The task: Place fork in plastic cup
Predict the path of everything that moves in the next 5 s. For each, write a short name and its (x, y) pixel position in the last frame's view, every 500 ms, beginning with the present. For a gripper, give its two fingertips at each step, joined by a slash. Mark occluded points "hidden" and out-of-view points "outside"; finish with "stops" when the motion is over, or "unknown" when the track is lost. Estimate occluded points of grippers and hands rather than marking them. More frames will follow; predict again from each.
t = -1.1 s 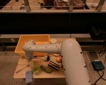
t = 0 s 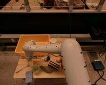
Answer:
metal fork: (23, 68) (23, 68) (23, 68) (23, 68) (23, 68) (23, 68) (23, 67) (22, 65) (25, 61) (29, 60) (34, 62)
robot's right gripper: (31, 66)/(26, 58) (31, 66)/(26, 58) (31, 66)/(26, 58) (30, 67)/(24, 58) (30, 67)/(25, 59) (29, 65)/(26, 62) (28, 64)/(27, 63) (27, 61)/(26, 60) (31, 57)/(30, 56) (36, 56)/(35, 55) (40, 59)/(39, 57)

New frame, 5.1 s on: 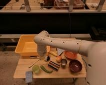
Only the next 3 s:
metal fork: (35, 63) (40, 63) (40, 63) (40, 63) (39, 64) (39, 65) (38, 65)
robot's right gripper: (42, 59)/(41, 58) (46, 59)/(45, 58) (45, 59)/(44, 58) (44, 59)/(43, 58) (43, 60)/(42, 59) (43, 61)/(42, 60) (44, 63)/(41, 58)

